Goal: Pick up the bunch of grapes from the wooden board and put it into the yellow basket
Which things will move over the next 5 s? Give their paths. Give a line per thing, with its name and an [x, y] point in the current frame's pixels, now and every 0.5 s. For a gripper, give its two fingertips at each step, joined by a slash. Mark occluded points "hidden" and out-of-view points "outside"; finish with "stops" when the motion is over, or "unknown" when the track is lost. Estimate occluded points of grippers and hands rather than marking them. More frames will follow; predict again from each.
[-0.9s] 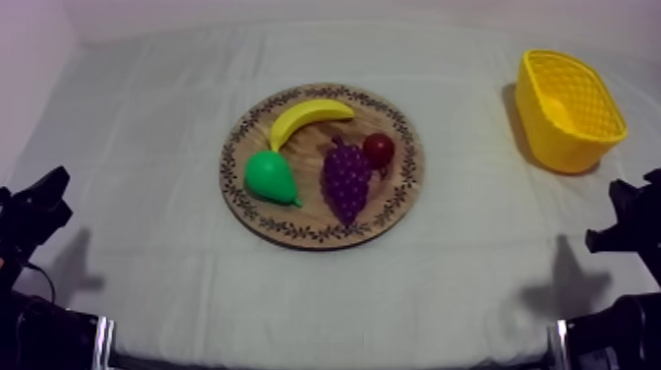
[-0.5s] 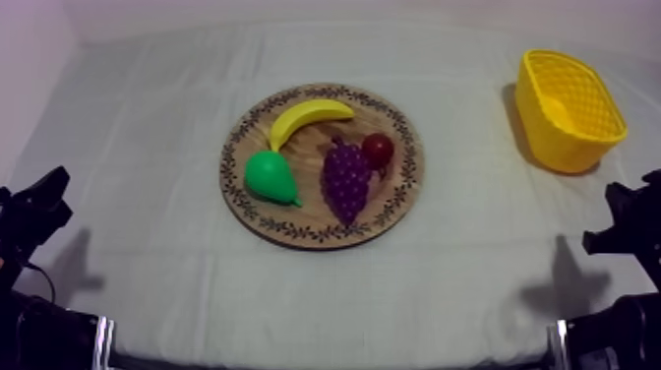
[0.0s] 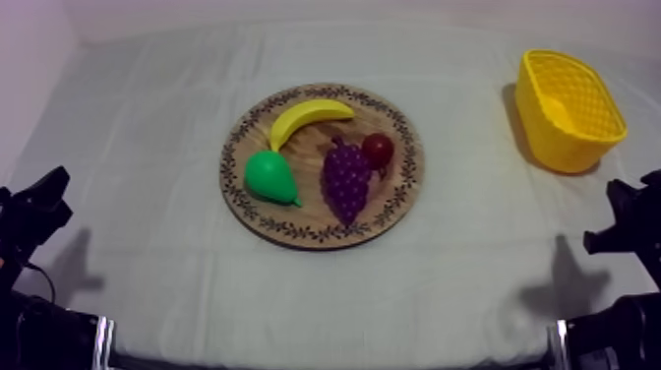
robot's right gripper: [618, 190]/[618, 190] [628, 148]/[628, 148] [609, 59]/[609, 59] outside outside [391, 2]/[391, 2] [365, 64]/[368, 63] [324, 102]/[408, 81] [323, 145]/[401, 120] [323, 175]/[391, 152] [323, 184]/[381, 162]

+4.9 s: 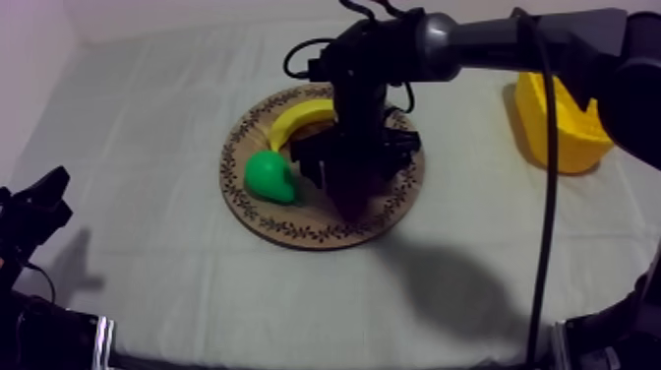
purple bunch of grapes: [349, 181] [355, 178] [448, 101] [540, 24] [609, 46] [593, 80] [569, 104] [563, 107] stops
robot's right gripper: [320, 186]/[384, 162] [331, 177]/[375, 159] [385, 108]/[432, 93] [512, 12]/[557, 8] [596, 30]/[633, 32] [572, 72]/[606, 72] [552, 90]/[596, 91] [568, 88]/[614, 89] [603, 99]/[648, 101] [614, 147]/[659, 145] [616, 191]/[631, 190]

